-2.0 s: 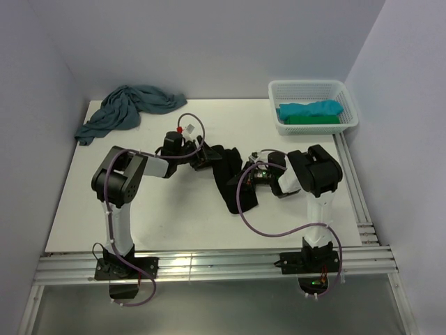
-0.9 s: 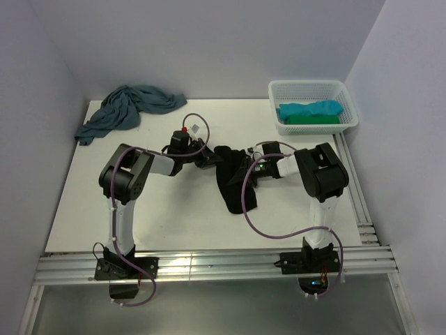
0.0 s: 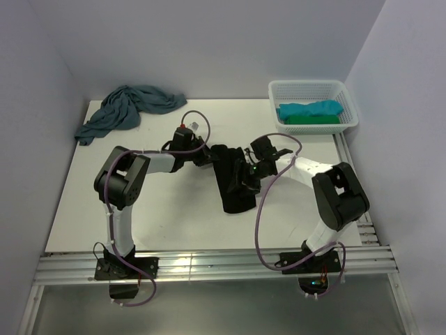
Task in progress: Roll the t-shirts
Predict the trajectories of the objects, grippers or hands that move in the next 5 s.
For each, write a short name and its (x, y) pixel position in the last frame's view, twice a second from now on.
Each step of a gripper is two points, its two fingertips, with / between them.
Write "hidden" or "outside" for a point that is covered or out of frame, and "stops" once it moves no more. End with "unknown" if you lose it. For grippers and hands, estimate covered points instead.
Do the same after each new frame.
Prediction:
black t-shirt: (233, 179) (231, 179) (231, 180) (226, 180) (219, 178) (219, 176) stops
robot's left gripper: (219, 159)/(219, 159) (217, 159)/(217, 159) (218, 160)/(218, 160) (214, 160)/(214, 160) (196, 162)/(196, 162) (197, 162)/(197, 162) (198, 161)/(198, 161) (199, 161)/(199, 161) (200, 161)/(200, 161) (200, 161)/(201, 160) (190, 168)/(202, 155)
robot's right gripper: (228, 192)/(238, 196) (220, 201)/(232, 201) (225, 205)/(226, 206) (222, 205)/(223, 206) (219, 203)/(220, 203) (224, 198)/(232, 198) (207, 181)/(219, 176) (207, 194)/(218, 186) (211, 195)/(222, 186) (219, 190)/(220, 189) (216, 190)/(218, 191)

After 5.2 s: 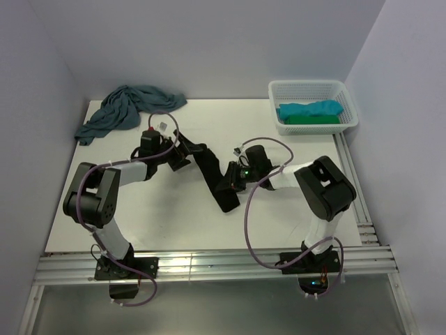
black t-shirt: (215, 176) (214, 178) (216, 178) (218, 179) (219, 179) (218, 180) (217, 181) (217, 181) (217, 181) (220, 180) (231, 184)
robot's left gripper: (191, 161)/(201, 150) (196, 166)/(208, 157) (202, 163)/(215, 155) (205, 160)/(215, 156) (209, 159)/(211, 158) (206, 160)/(209, 159) (202, 163)/(204, 162) (201, 163)/(204, 162) (201, 163)/(204, 162) (201, 165)/(205, 163) (186, 165)/(196, 156)
robot's right gripper: (216, 190)/(218, 191) (217, 191)/(218, 192) (220, 192)/(222, 193) (222, 192)/(224, 193) (224, 190)/(229, 193) (230, 185)/(245, 194) (241, 200)/(250, 217) (232, 196)/(238, 212) (230, 196)/(235, 207) (245, 191)/(246, 192) (263, 195)/(265, 196)

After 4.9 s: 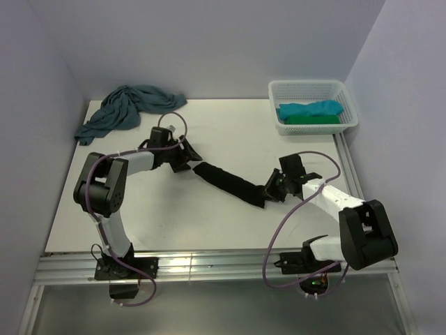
black t-shirt: (231, 184) (234, 185) (236, 185) (236, 185) (236, 184) (239, 167) (246, 124) (267, 111) (267, 114) (226, 140) (216, 142)
white plastic basket: (313, 107) (313, 107) (313, 107) (313, 107) (313, 107) (313, 107) (313, 107) (313, 107) (308, 108) (257, 133) (231, 146)
rolled turquoise t-shirt: (310, 109) (310, 109) (310, 109) (310, 109) (310, 109) (310, 109) (310, 109) (310, 109) (305, 111) (254, 136) (227, 150)
rolled green t-shirt: (312, 119) (312, 119) (312, 119) (312, 119) (312, 119) (312, 119) (312, 119) (312, 119) (307, 121) (262, 148) (236, 162)
robot's left gripper: (191, 167)/(202, 159) (189, 174)/(198, 163) (193, 178)/(203, 168) (201, 180)/(212, 171) (207, 179)/(210, 177) (209, 167)/(209, 166) (218, 118)/(218, 118) (249, 106)/(250, 106) (255, 108)/(255, 108) (224, 120)/(225, 120) (199, 131)/(199, 131)
robot's right gripper: (260, 195)/(262, 197) (267, 190)/(270, 191) (267, 190)/(270, 191) (267, 190)/(270, 191) (267, 190)/(270, 191) (268, 170)/(271, 171) (277, 126)/(280, 127) (292, 114)/(294, 116) (284, 118)/(286, 120) (237, 148)/(240, 150) (235, 140)/(238, 141)

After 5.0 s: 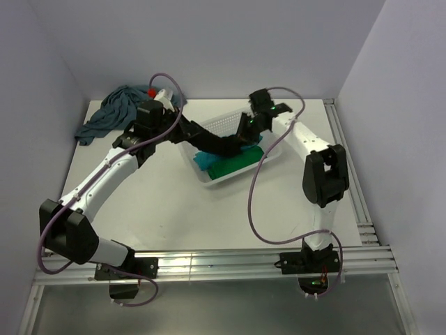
black t-shirt: (216, 142) (222, 133) stops
robot's left gripper: (199, 131)/(199, 131) (201, 141)/(201, 141) (201, 139)/(201, 139) (200, 144)/(200, 144) (194, 143)/(194, 143) (194, 143)/(194, 143) (195, 143)/(195, 143) stops
robot's right gripper: (232, 145)/(235, 146) (241, 124)/(244, 125) (240, 123)/(242, 125) (241, 122)/(244, 123) (239, 129)/(242, 129) (241, 126)/(244, 126) (241, 125)/(248, 125) (252, 114)/(254, 114) (247, 121)/(247, 121) (246, 125)/(246, 125) (246, 125)/(246, 125)

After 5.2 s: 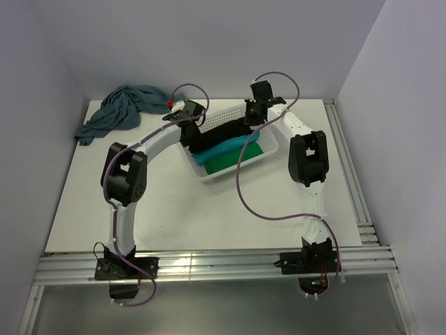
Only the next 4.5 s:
black t-shirt: (220, 135) (218, 135) (217, 135) (217, 135) (217, 135) (215, 135) (231, 127) (277, 111) (281, 106) (285, 100)
white plastic basket: (229, 142) (227, 142) (226, 142) (226, 142) (226, 142) (224, 141) (238, 133) (282, 118) (287, 113) (293, 107)
rolled turquoise t-shirt: (225, 147) (225, 148) (224, 148) (224, 148) (224, 148) (222, 147) (239, 139) (283, 124) (287, 119) (291, 113)
rolled green t-shirt: (233, 158) (233, 158) (232, 158) (232, 158) (232, 158) (231, 157) (245, 149) (284, 132) (289, 126) (293, 121)
robot's left gripper: (190, 143)/(196, 140) (185, 142)/(197, 136) (178, 135)/(195, 127) (160, 138)/(181, 125) (164, 152)/(182, 138) (175, 153)/(185, 146) (187, 137)/(204, 126) (186, 115)/(201, 104) (179, 134)/(196, 123) (158, 158)/(175, 149)
robot's right gripper: (246, 125)/(246, 125) (245, 125)/(245, 125) (244, 125)/(245, 125) (251, 115)/(259, 116) (255, 147)/(266, 156) (241, 164)/(246, 169) (250, 157)/(251, 158) (294, 139)/(294, 141) (302, 120)/(308, 138) (287, 145)/(302, 157)

